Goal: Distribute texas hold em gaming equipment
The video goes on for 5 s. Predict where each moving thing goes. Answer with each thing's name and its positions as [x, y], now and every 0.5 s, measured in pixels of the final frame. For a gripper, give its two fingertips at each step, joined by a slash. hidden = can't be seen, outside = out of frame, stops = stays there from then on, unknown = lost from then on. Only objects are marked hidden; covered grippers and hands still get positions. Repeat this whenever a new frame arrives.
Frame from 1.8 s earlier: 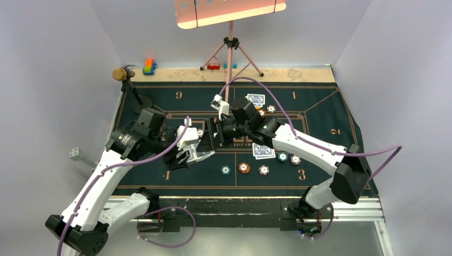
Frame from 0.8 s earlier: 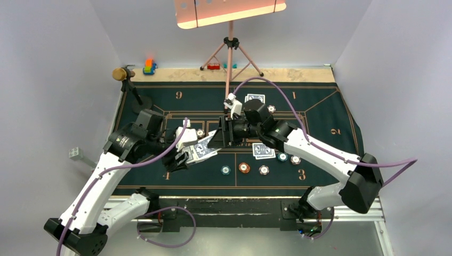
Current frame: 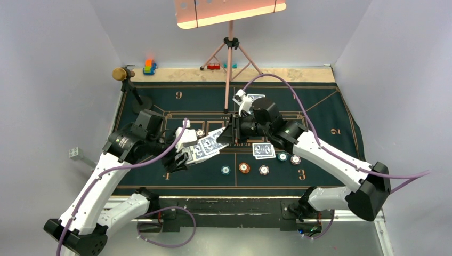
blue-backed black-suit playing card: [212, 142] [220, 133] [228, 116] hidden hidden hidden hidden hidden [239, 136] stops
right gripper: [217, 140]/[218, 142] [223, 132]/[225, 133] [232, 116]/[233, 117] [241, 118]/[243, 119] [228, 124]/[231, 126] [225, 135]/[227, 137] [223, 140]/[227, 141] [224, 138]/[229, 139] [224, 136]/[230, 136] [221, 133]/[226, 134] [216, 129]/[221, 133]

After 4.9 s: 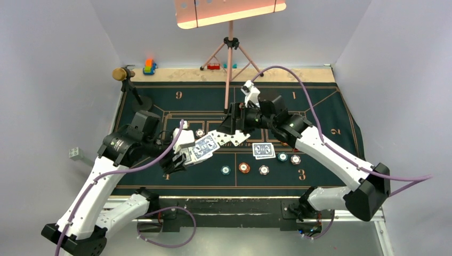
blue-backed playing card: [206, 146] [206, 143] [206, 141] [206, 139] [208, 136] [216, 130] [232, 131] [224, 147] [220, 152] stops
right gripper: [217, 129]/[221, 133] [213, 133]/[217, 136] [209, 137]/[212, 139] [207, 140]/[209, 142] [210, 136]/[211, 139] [216, 130]/[218, 132] [231, 130]/[233, 132] [224, 145]/[226, 147] [221, 150]/[222, 152] [221, 147]/[223, 149] [222, 146]/[228, 148]

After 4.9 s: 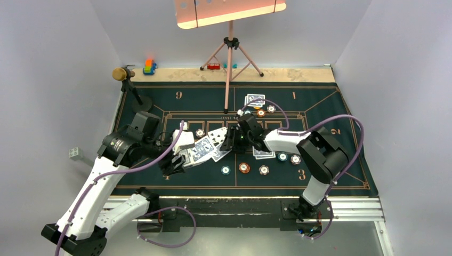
blue-backed playing card: [202, 149] [202, 149] [202, 149] [201, 149] [201, 149] [202, 148] [206, 145] [210, 141] [215, 134] [226, 127] [229, 136]
right gripper: [220, 149]/[225, 150] [229, 138]/[237, 144] [218, 123]/[224, 129] [202, 140]/[207, 144] [200, 144]/[205, 148] [203, 145]/[206, 147] [208, 141]/[209, 144] [213, 137]/[214, 139] [217, 130]/[218, 132] [228, 124]/[230, 125] [231, 131]/[232, 132]

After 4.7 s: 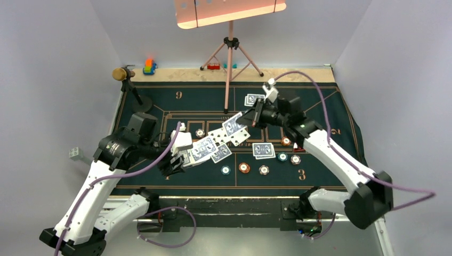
deck of blue-backed cards: [198, 154] [198, 154] [199, 155] [200, 156] [198, 157] [194, 157] [194, 156] [194, 153] [197, 153] [206, 161] [210, 175]
blue-backed playing card: [234, 124] [223, 145] [222, 152] [222, 155] stops
left gripper: [184, 158]/[183, 168] [184, 158]/[183, 168] [185, 159]/[184, 168] [186, 159]/[185, 169] [187, 160]/[186, 169] [187, 159]/[186, 168] [187, 158]/[186, 167] [188, 155]/[187, 165] [187, 152]/[188, 162] [183, 144]/[187, 157] [183, 141]/[186, 155]
right gripper: [237, 121]/[238, 122] [226, 140]/[227, 142] [222, 143]/[224, 146] [220, 141]/[224, 146] [214, 142]/[220, 149] [206, 145]/[213, 154] [216, 142]/[223, 148] [194, 150]/[200, 154] [193, 151]/[196, 155] [208, 159]/[210, 161] [210, 173]/[213, 175]

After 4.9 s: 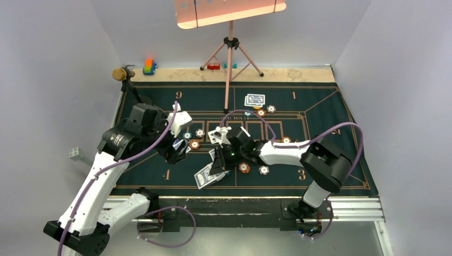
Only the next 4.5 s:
deck of blue-backed cards: [210, 175] [208, 180] [208, 185] stops
left gripper: [183, 141]/[186, 155] [183, 141]/[185, 153] [185, 138]/[184, 151] [182, 131]/[178, 148] [169, 105]/[166, 128] [154, 97]/[155, 120] [153, 102]/[155, 122] [158, 109]/[159, 129] [162, 118]/[164, 134] [172, 123]/[171, 138]
right gripper: [210, 173]/[213, 175] [209, 177]/[213, 180] [206, 183]/[214, 184] [211, 180]/[219, 181] [267, 110]/[279, 117] [297, 108]/[306, 116] [307, 112]/[315, 120] [305, 120]/[312, 128] [302, 122]/[309, 130] [296, 119]/[303, 127]

